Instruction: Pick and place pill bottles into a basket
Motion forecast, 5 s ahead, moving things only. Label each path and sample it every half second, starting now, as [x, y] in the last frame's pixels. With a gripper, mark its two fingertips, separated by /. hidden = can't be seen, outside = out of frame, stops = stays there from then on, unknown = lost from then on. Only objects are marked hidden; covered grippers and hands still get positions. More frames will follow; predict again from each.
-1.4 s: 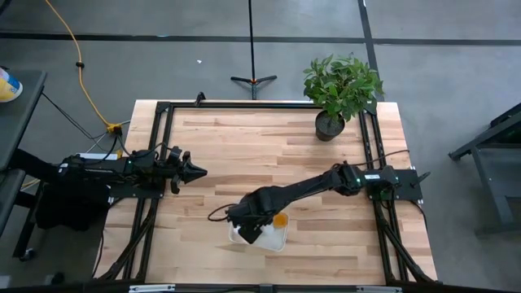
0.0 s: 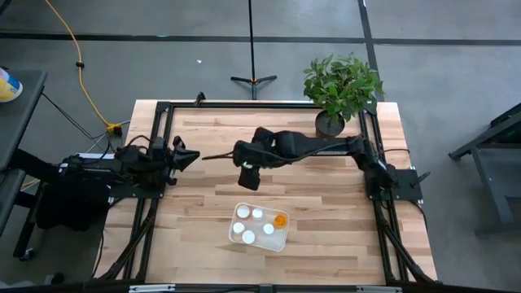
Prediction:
robot's right gripper: [244, 168]/[250, 152] [269, 152]/[276, 134] [303, 148]/[311, 133] [326, 140]/[332, 128] [327, 145]/[329, 141] [329, 144]/[329, 144] [339, 140]/[339, 140] [344, 138]/[344, 138] [336, 142]/[336, 142] [331, 148]/[331, 148] [327, 159]/[327, 159]

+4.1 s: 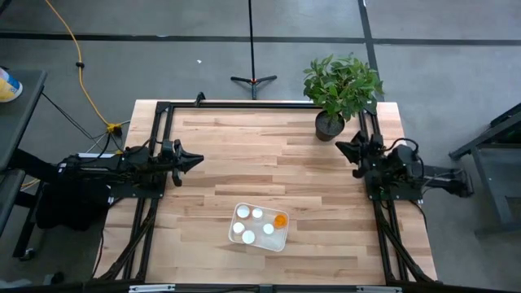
robot's right gripper: [335, 143]/[335, 143] [331, 149]/[331, 149] [327, 160]/[327, 160] [327, 162]/[327, 162] [327, 163]/[327, 163] [327, 170]/[327, 170] [327, 177]/[327, 177] stops

